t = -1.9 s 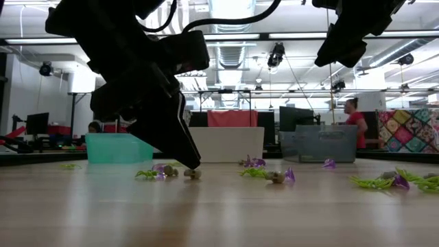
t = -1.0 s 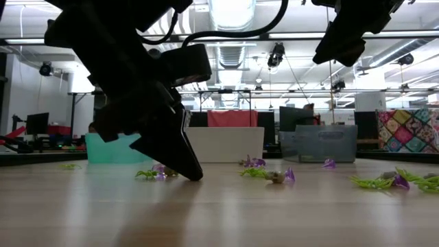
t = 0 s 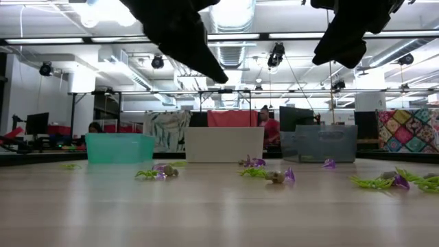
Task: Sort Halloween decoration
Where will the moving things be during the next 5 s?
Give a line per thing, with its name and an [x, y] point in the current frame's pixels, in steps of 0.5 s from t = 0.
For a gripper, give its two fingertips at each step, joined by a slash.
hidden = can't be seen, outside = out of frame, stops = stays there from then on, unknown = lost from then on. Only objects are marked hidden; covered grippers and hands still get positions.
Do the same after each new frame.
robot's left gripper: [223, 80]/[223, 80] [215, 97]/[216, 97] [209, 104]/[209, 104] [212, 121]/[213, 121] [212, 120]/[217, 120] [242, 85]/[246, 83] [244, 53]/[247, 48] [222, 25]/[223, 15] [220, 22]/[221, 12] stops
robot's right gripper: [318, 55]/[316, 62] [320, 91]/[319, 96] [317, 94]/[316, 98] [317, 94]/[316, 98] [310, 94]/[309, 97] [299, 100]/[300, 103] [332, 114]/[334, 116] [328, 137]/[330, 137] [330, 152]/[330, 151] [334, 168]/[333, 165] [335, 169]/[335, 169]

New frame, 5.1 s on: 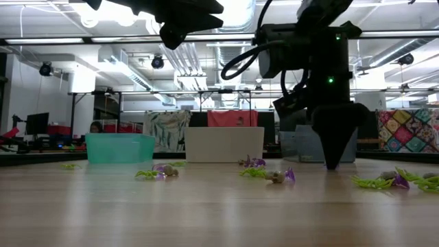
robot's left gripper: [220, 23]/[221, 12] [222, 12]/[223, 1] [217, 30]/[218, 19] [217, 30]/[218, 20] [217, 31]/[218, 21] [217, 31]/[218, 21] [217, 31]/[218, 20] [217, 20]/[218, 9] outside outside outside
robot's right gripper: [334, 167]/[334, 167] [320, 134]/[320, 134] [344, 139]/[344, 139] [335, 140]/[335, 140] [337, 157]/[343, 155] [332, 168]/[337, 166] [334, 167]/[334, 166] [299, 137]/[299, 137] [229, 93]/[230, 94] [208, 64]/[208, 64] [168, 78]/[168, 78]

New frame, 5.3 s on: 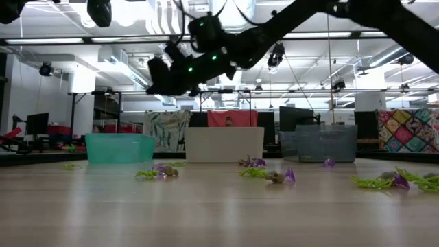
green toy skeleton hand: [71, 167] [71, 167] [71, 167] [71, 167] [71, 167] [71, 167] [71, 167] [71, 167] [71, 167] [75, 166] [94, 149]
robot's left gripper: outside outside outside [147, 22]/[145, 10] [155, 57]/[154, 45] [110, 123]/[116, 120] [67, 153]/[72, 158] [68, 154]/[73, 161] [69, 164]/[74, 170] [78, 163]/[79, 164] [95, 144]/[95, 144]
robot's right gripper: [151, 92]/[151, 92] [138, 114]/[141, 114] [151, 108]/[156, 109] [206, 91]/[207, 93] [247, 78]/[247, 80] [265, 76]/[264, 78] [265, 78]/[264, 80] [261, 75]/[260, 77] [260, 74]/[259, 76] stops

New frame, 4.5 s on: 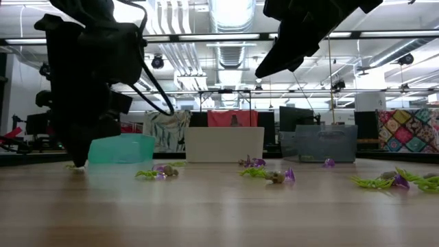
green toy skeleton hand: [75, 166] [94, 149] [113, 167] [113, 167] [113, 167] [113, 167] [115, 167] [125, 156] [149, 120] [177, 87] [186, 86]
robot's left gripper: [78, 163]/[79, 164] [95, 144]/[95, 144] [133, 100]/[133, 100] [119, 123]/[119, 123] [113, 141]/[111, 141] [109, 163]/[104, 170] [110, 169]/[107, 174] [117, 164]/[117, 164] [146, 111]/[146, 111] [174, 84]/[174, 84] [184, 84]/[184, 84]
robot's right gripper: [259, 73]/[258, 75] [258, 72]/[258, 74] [244, 74]/[244, 76] [238, 92]/[237, 93] [234, 87]/[234, 88] [229, 82]/[229, 83] [229, 83]/[229, 84] [230, 83]/[230, 85] [219, 88]/[219, 90] [192, 89]/[195, 90] [192, 95]/[192, 96]

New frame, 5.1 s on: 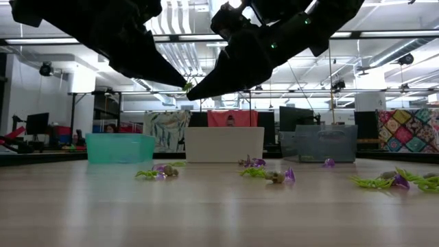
green toy skeleton hand: [187, 86] [225, 97] [262, 107] [300, 117] hidden hidden hidden hidden hidden hidden hidden
robot's left gripper: [184, 84]/[184, 84] [183, 85]/[183, 85] [175, 92]/[176, 91] [175, 93]/[177, 90] [175, 92]/[178, 88] [175, 92]/[178, 88] [174, 95]/[176, 89] [121, 103]/[119, 81] outside outside outside
robot's right gripper: [192, 96]/[192, 96] [192, 96]/[192, 96] [221, 114]/[221, 114] [304, 115]/[304, 115] [315, 136]/[315, 136] [311, 135]/[316, 135] [304, 109]/[311, 111] [296, 76]/[299, 81] [287, 53]/[287, 59] [283, 51]/[284, 57] [287, 58]/[288, 64]

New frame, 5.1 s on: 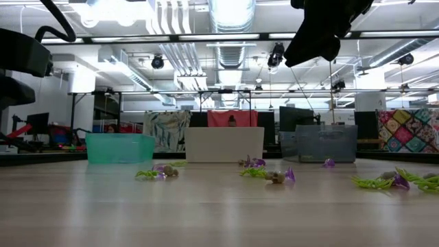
purple plastic ring: hidden hidden hidden [38, 128] [125, 96] [118, 118] hidden hidden hidden hidden hidden
robot's left gripper: outside outside outside [38, 117]/[38, 117] [127, 88]/[127, 88] [119, 110]/[119, 110] [121, 133]/[121, 133] [126, 146]/[126, 146] [126, 146]/[127, 147] [126, 124]/[128, 125] [144, 64]/[147, 61]

